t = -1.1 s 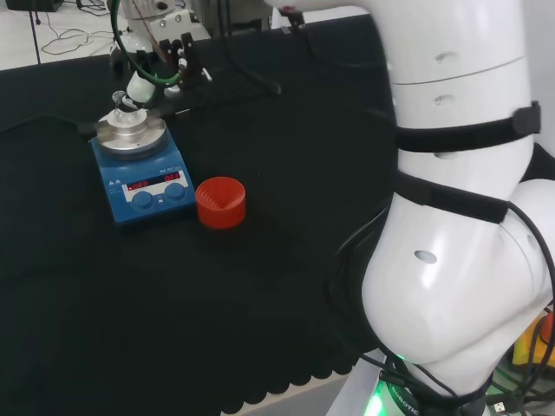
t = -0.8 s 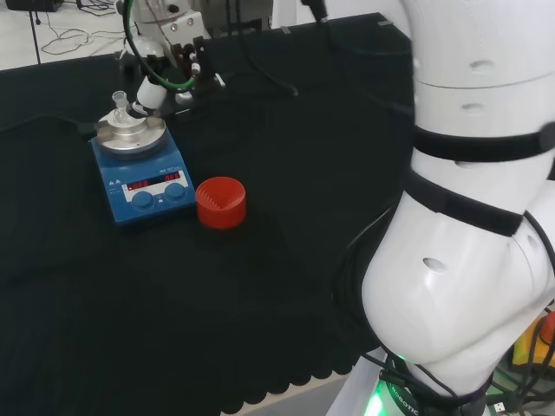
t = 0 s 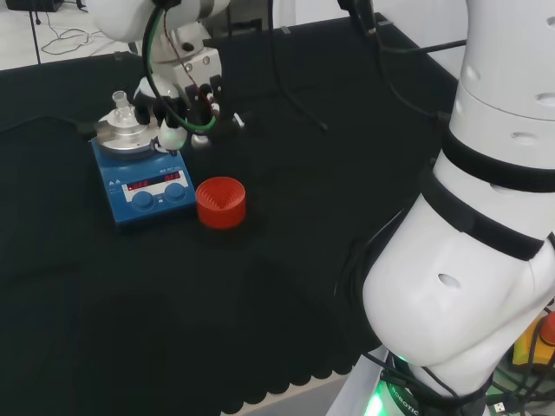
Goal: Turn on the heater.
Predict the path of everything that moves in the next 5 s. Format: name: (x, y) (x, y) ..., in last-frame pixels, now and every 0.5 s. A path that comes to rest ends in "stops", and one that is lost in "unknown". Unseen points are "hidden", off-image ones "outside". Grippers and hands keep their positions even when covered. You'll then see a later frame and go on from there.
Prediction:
robot's hand: (161, 134) (178, 163) (180, 180) (179, 188) (180, 189) (176, 193) stops

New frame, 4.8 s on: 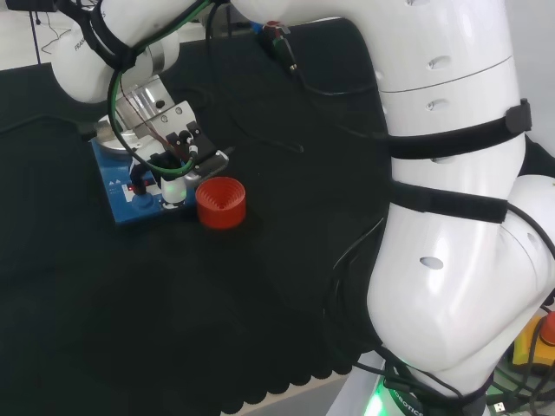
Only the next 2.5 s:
robot's hand: (178, 195) (179, 197) (180, 197) (185, 199) (192, 201) (193, 188)

